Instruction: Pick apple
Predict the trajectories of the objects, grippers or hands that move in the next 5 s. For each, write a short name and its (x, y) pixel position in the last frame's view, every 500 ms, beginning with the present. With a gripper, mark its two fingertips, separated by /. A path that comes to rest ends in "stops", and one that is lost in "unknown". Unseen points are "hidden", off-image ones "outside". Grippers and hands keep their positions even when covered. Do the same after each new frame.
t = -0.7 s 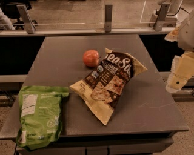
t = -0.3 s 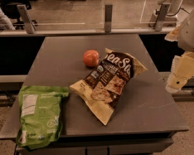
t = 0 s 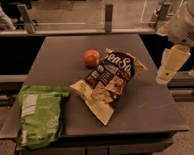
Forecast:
robot gripper: (161, 82)/(158, 33) (139, 67)/(136, 23) (119, 59)/(119, 19) (101, 54)/(106, 19) (88, 54)/(97, 23) (85, 62)/(96, 33) (83, 65)/(94, 37) (80, 67)/(93, 40) (77, 71)/(90, 44) (82, 72)/(95, 51) (85, 69)/(95, 54)

